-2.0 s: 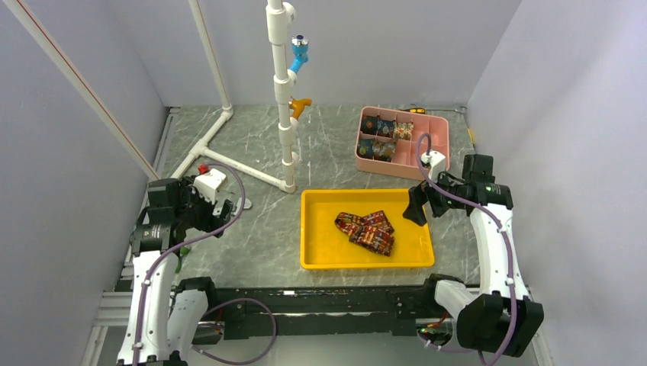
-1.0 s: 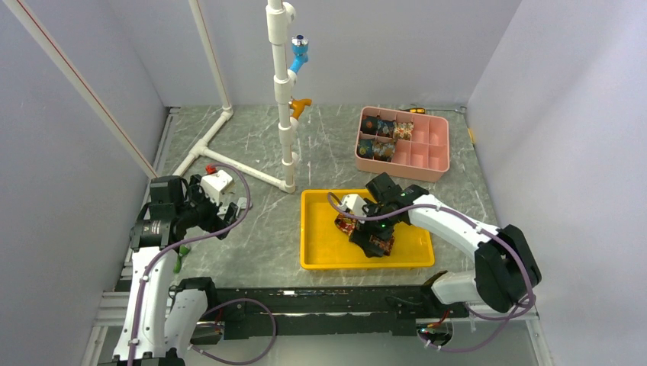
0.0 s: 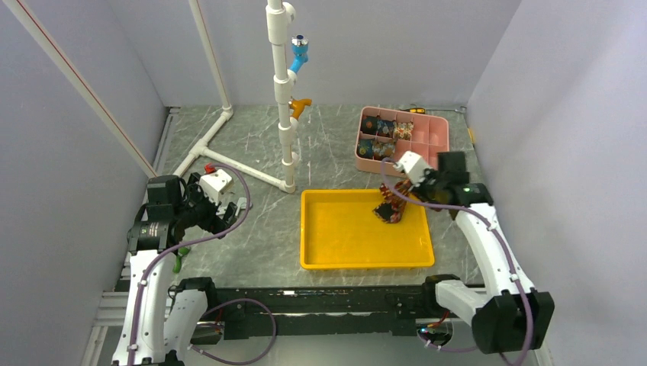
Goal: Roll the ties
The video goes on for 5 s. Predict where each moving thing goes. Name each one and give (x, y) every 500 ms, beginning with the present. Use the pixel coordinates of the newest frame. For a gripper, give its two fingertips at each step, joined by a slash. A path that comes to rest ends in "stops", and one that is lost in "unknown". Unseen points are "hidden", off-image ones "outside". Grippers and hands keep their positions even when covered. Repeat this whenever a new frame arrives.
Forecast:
red multicoloured patterned tie: (394, 201) (428, 215) (417, 219) (379, 223) (321, 232) (320, 224) (377, 193) (383, 180) (374, 188) stops
yellow plastic tray: (366, 228) (365, 228) (355, 229) (316, 229) (252, 222) (236, 220) stops
robot's left gripper: (213, 198)/(236, 218) (213, 197)/(237, 216) (210, 198)/(234, 217) (207, 194)/(234, 212) (204, 188)/(231, 201) (206, 188)/(233, 201) (213, 187)/(238, 208) (214, 191)/(238, 215) (231, 197)/(248, 225) (244, 204)/(257, 233) (249, 205)/(261, 235)
robot's right gripper: (428, 195)/(430, 192) (444, 243)/(454, 227) (432, 232)/(436, 225) (389, 237)/(390, 232) (324, 241)/(325, 236) (324, 234)/(325, 229) (395, 200)/(398, 197) (399, 175)/(402, 173) (376, 200)/(389, 187) (370, 199)/(387, 187) (368, 182)/(371, 180)

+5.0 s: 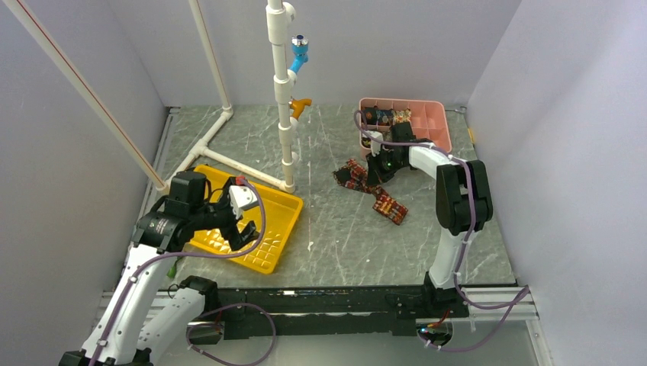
red multicoloured patterned tie: (370, 189) (387, 168) (401, 119) (404, 175) (414, 194) (417, 202) (417, 203) (422, 217) (394, 236) (379, 232) (396, 222)
yellow plastic tray: (240, 219) (237, 219) (232, 218) (231, 218) (228, 218) (228, 218) (228, 218) (234, 218) (226, 217) (210, 211) (209, 211)
white pipe stand with taps: (283, 109) (283, 109) (283, 109) (283, 109) (283, 109) (283, 109) (283, 109) (283, 109) (282, 109) (261, 108) (261, 108)
robot's left gripper: (250, 205)/(261, 235) (278, 192)/(284, 224) (320, 192)/(314, 229) (352, 214)/(342, 243) (336, 210)/(329, 239) (340, 209)/(328, 230) (352, 202)/(342, 218) (339, 218)/(339, 218) (301, 245)/(301, 245) (288, 234)/(288, 234) (286, 235)/(286, 235)
robot's right gripper: (367, 184)/(368, 183) (379, 129)/(379, 129) (412, 76)/(413, 76) (444, 124)/(445, 124) (473, 139)/(474, 139) (461, 155)/(461, 155) (464, 158)/(464, 159) (495, 152)/(495, 152) (461, 210)/(462, 210) (448, 207)/(449, 207) (469, 212)/(492, 210)

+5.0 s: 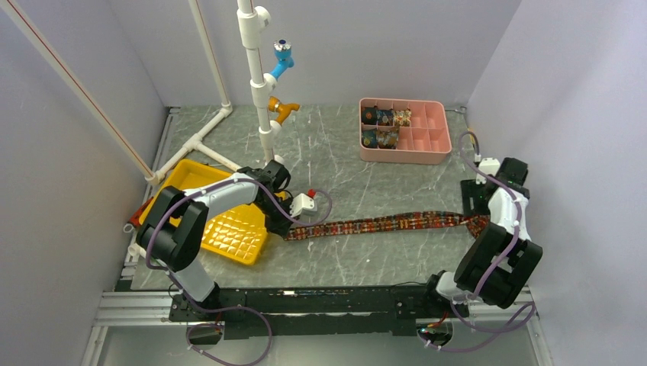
robot's left gripper: (286, 236)/(286, 236) (286, 228)/(286, 228) (286, 228)/(286, 228) (285, 227)/(285, 227) (285, 227)/(285, 227) (281, 225)/(281, 225) (279, 224)/(279, 225) (282, 220)/(285, 231) (285, 217)/(288, 232) (284, 212)/(288, 233) (284, 209)/(290, 231)
robot's right gripper: (466, 212)/(491, 211) (462, 219)/(488, 214) (465, 218)/(489, 208) (469, 233)/(489, 215) (487, 212)/(487, 212) (473, 233)/(481, 219) (481, 236)/(494, 219) (475, 221)/(489, 217) (475, 216)/(476, 216) (486, 207)/(486, 207) (483, 236)/(495, 234)

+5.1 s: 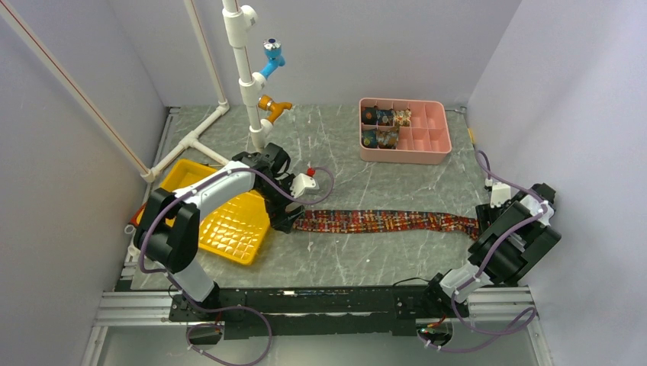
robot's left gripper: (285, 209)/(290, 232) (286, 213)/(290, 235) (304, 218)/(301, 246) (322, 225)/(317, 241) (314, 235)/(314, 236) (313, 217)/(313, 217) (308, 227)/(308, 228) (307, 214)/(304, 240) (318, 214)/(315, 238) (323, 222)/(321, 235) (322, 198)/(322, 226)
robot's right gripper: (480, 238)/(499, 236) (494, 238)/(494, 237) (507, 223)/(508, 223) (495, 226)/(515, 214) (461, 217)/(472, 209) (438, 223)/(445, 218) (425, 228)/(431, 222) (422, 232)/(434, 220) (407, 229)/(418, 214) (411, 230)/(416, 220) (430, 228)/(435, 220)

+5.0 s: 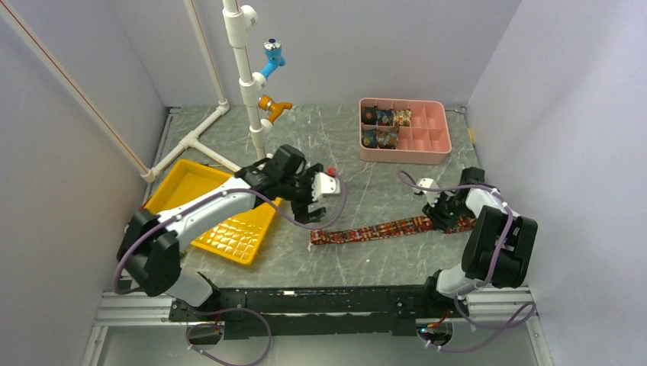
red multicoloured patterned tie: (404, 227) (410, 232) (417, 231) (427, 231) stops
robot's left gripper: (319, 192)/(321, 221) (291, 176)/(297, 210) (303, 191)/(301, 225) (331, 226)/(329, 254) (332, 237)/(332, 250) (332, 226)/(331, 245) (318, 234)/(319, 253) (325, 230)/(326, 247) (316, 230)/(317, 234) (318, 231)/(318, 237) (342, 217)/(343, 226)
robot's right gripper: (435, 228)/(439, 221) (447, 226)/(460, 203) (407, 205)/(418, 178) (396, 243)/(401, 220) (386, 246)/(388, 226) (383, 245)/(386, 228) (375, 227)/(378, 222) (360, 228)/(360, 228) (351, 239)/(351, 239) (346, 236)/(347, 236) (358, 224)/(364, 225)

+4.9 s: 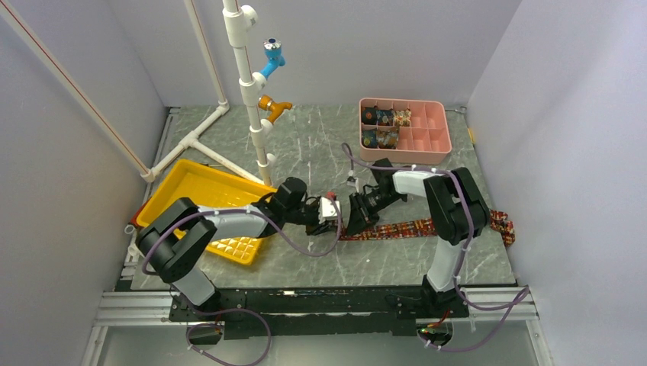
robot's left gripper: (336, 221)/(336, 229) (348, 225)/(348, 236) (352, 225)/(352, 237) (352, 220)/(353, 242) (346, 227)/(346, 234) (336, 218)/(337, 236) (341, 219)/(341, 232) (340, 220)/(341, 232) (340, 221)/(340, 232) stops
robot's right gripper: (347, 233)/(349, 233) (361, 221)/(370, 223) (358, 223)/(366, 227) (365, 231)/(366, 232) (356, 225)/(358, 226) (354, 225)/(354, 225) (366, 215)/(368, 215) (382, 218)/(384, 218) (382, 224)/(386, 223) (364, 214)/(370, 213) (347, 224)/(354, 225)

